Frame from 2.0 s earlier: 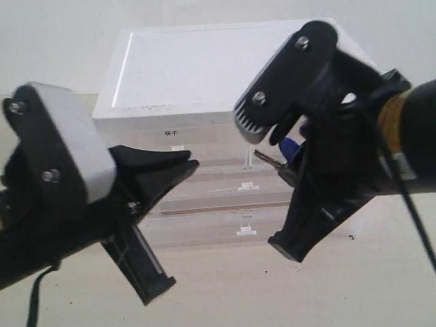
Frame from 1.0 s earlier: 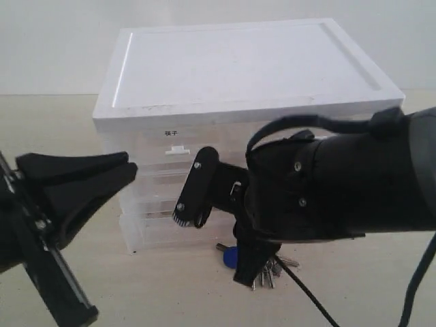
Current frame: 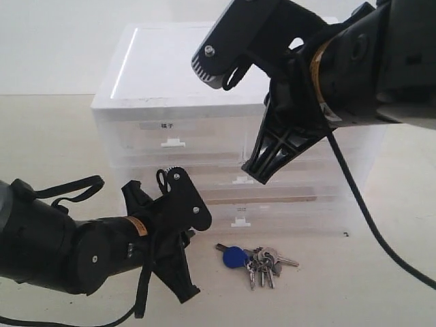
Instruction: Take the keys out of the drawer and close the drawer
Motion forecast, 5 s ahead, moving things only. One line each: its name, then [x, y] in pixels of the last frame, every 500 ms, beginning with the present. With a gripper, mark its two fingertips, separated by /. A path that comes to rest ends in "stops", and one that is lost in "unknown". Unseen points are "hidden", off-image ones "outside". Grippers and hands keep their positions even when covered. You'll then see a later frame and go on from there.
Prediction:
robot's left gripper: [189, 231]/[191, 234] [196, 210]/[198, 213] [209, 227]/[211, 230] [219, 224]/[220, 227] [189, 165]/[191, 169] [2, 63]/[6, 66] outside outside stops
robot's right gripper: [277, 108]/[277, 108] [276, 108]/[276, 108] [275, 111]/[275, 111] [274, 114]/[275, 113] [280, 115]/[281, 114] [330, 23]/[331, 23] outside outside outside outside outside

